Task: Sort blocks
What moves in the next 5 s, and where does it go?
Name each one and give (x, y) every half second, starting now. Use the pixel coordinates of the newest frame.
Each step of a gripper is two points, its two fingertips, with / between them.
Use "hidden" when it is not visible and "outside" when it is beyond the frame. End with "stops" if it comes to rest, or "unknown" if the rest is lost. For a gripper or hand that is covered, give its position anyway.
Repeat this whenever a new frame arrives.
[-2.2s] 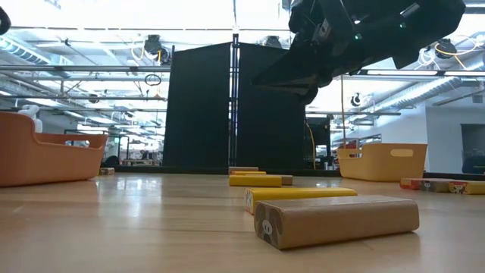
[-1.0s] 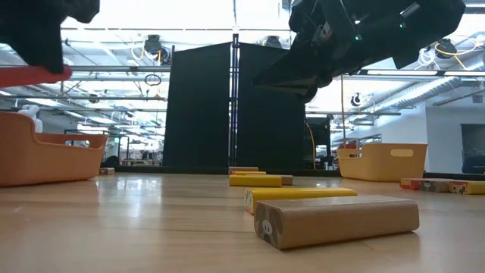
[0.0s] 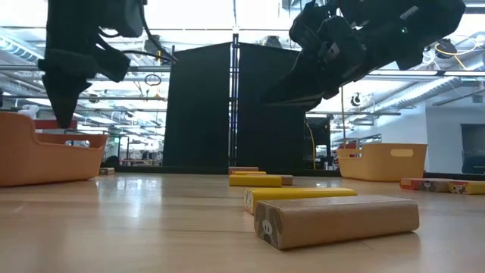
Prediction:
red block: hidden hidden hidden hidden hidden hidden hidden hidden hidden (433, 250) (399, 238)
robot's left gripper: (64, 127)/(65, 127) (69, 138)/(62, 139) (72, 140)/(58, 142) (73, 137)/(60, 139) (138, 101)/(129, 91) outside outside (464, 209)/outside outside outside (327, 271)/outside
robot's right gripper: (260, 101)/(260, 101) (261, 101)/(261, 101) (262, 103)/(262, 103) (262, 105)/(262, 105) (274, 120)/(274, 120) (307, 115)/(307, 115) (373, 129)/(373, 129) (392, 134)/(392, 134) stops

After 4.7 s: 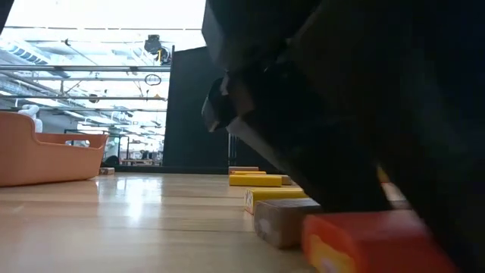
red block: (413, 244) (390, 234) (299, 37) (201, 27) (118, 51) (67, 113) (47, 140) hidden hidden hidden hidden
robot's left gripper: outside (349, 270)/outside (286, 41)/(296, 33) (190, 7)/(191, 6) (107, 54)/(108, 54) (64, 128)/(66, 128) (23, 143)/(23, 143) (12, 143)/(9, 143) (167, 72)/(170, 69) (204, 53)/(204, 46) (201, 44)/(199, 38)
robot's right gripper: (393, 136)/(393, 136) (392, 137)/(392, 137) (391, 137)/(391, 137) (370, 135)/(370, 135) (316, 139)/(316, 139) (276, 129)/(276, 129) (267, 102)/(267, 102) (281, 119)/(281, 119) (340, 140)/(340, 140) (407, 161)/(407, 161) (420, 159)/(417, 160)

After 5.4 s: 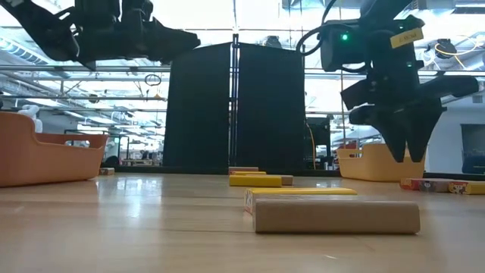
red block: (424, 184) (424, 184) (427, 184) (427, 184) (427, 183) (425, 183) (409, 171) (337, 109) (266, 46) (224, 16) (224, 27)
robot's left gripper: (201, 42)/(198, 37) (201, 46)/(198, 42) (202, 46)/(199, 41) (202, 47)/(199, 42) (202, 44)/(197, 40) (202, 44)/(197, 40) (202, 44)/(197, 40) (201, 45)/(197, 40) (200, 26)/(191, 18) (228, 40)/(222, 33) (236, 40)/(230, 33)
robot's right gripper: (415, 161)/(401, 162) (423, 177)/(407, 175) (422, 177)/(407, 175) (422, 169)/(408, 168) (430, 177)/(415, 175) (424, 188)/(410, 185) (421, 190)/(412, 188) (333, 145)/(328, 145) (224, 9)/(225, 13) (221, 2)/(223, 6) (220, 16)/(222, 20)

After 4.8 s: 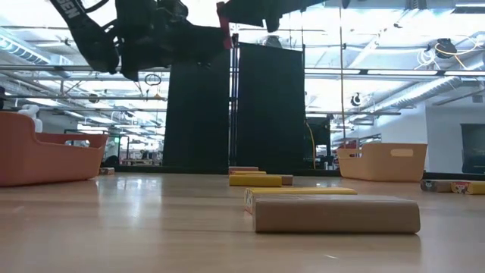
red block: (224, 26) (224, 28) (222, 36) (141, 79) (61, 121) (61, 121) hidden hidden hidden hidden hidden
brown block: (243, 169) (243, 169) (243, 169) (243, 169) (243, 169) (243, 169) (243, 169) (243, 169) (243, 169) (241, 170) (230, 172)
robot's left gripper: (236, 40)/(230, 33) (235, 39)/(231, 35) (231, 48)/(228, 44) (152, 94)/(152, 90) (47, 130)/(52, 126) (47, 132)/(55, 124) (130, 98)/(131, 88) (211, 131)/(215, 130) (235, 163)/(239, 164) (235, 167)/(239, 169) (227, 172)/(230, 174)
robot's right gripper: (221, 14)/(223, 17) (219, 17)/(222, 20) (233, 18)/(240, 24) (260, 64)/(263, 68) (259, 85)/(260, 83) (259, 92)/(262, 90) (264, 96)/(267, 94) (276, 105)/(281, 106) (284, 109)/(289, 110) stops

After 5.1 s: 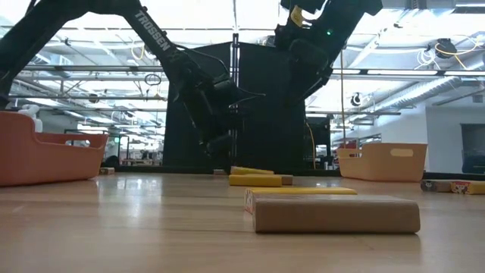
red block: (243, 174) (244, 174) (245, 174) (249, 163) (254, 148) (231, 106) (161, 86) (86, 102) (47, 118) hidden hidden
robot's left gripper: (228, 171)/(231, 174) (240, 156)/(244, 159) (235, 177)/(242, 181) (238, 173)/(241, 175) (248, 155)/(249, 155) (226, 104)/(226, 101) (153, 88)/(155, 84) (75, 104)/(79, 99) (35, 118)/(39, 114) (25, 124)/(29, 117) (81, 88)/(82, 74)
robot's right gripper: (284, 107)/(289, 108) (284, 107)/(289, 109) (284, 106)/(289, 108) (285, 106)/(289, 107) (291, 110)/(297, 108) (303, 122)/(306, 119) (302, 86)/(301, 93) (300, 120)/(301, 125) (294, 117)/(295, 123) stops

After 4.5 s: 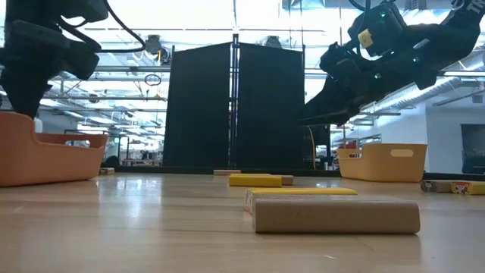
yellow block: (255, 180) (255, 180) (255, 180) (255, 180) (256, 181) (259, 167) (265, 100) (273, 61) (281, 36) stops
robot's left gripper: (25, 124)/(29, 117) (81, 88)/(82, 74) (212, 90)/(210, 80) (246, 158)/(247, 160) (243, 188)/(242, 191) (242, 185)/(241, 186) (254, 97)/(253, 94) (264, 69)/(265, 67) (274, 44)/(275, 40) stops
robot's right gripper: (294, 116)/(296, 123) (294, 116)/(296, 123) (294, 112)/(294, 119) (304, 92)/(303, 102) (304, 92)/(304, 101) (304, 92)/(304, 101) (301, 64)/(296, 77) (301, 37)/(293, 53) (295, 19)/(290, 33) (277, 16)/(274, 30) (275, 23)/(274, 29)

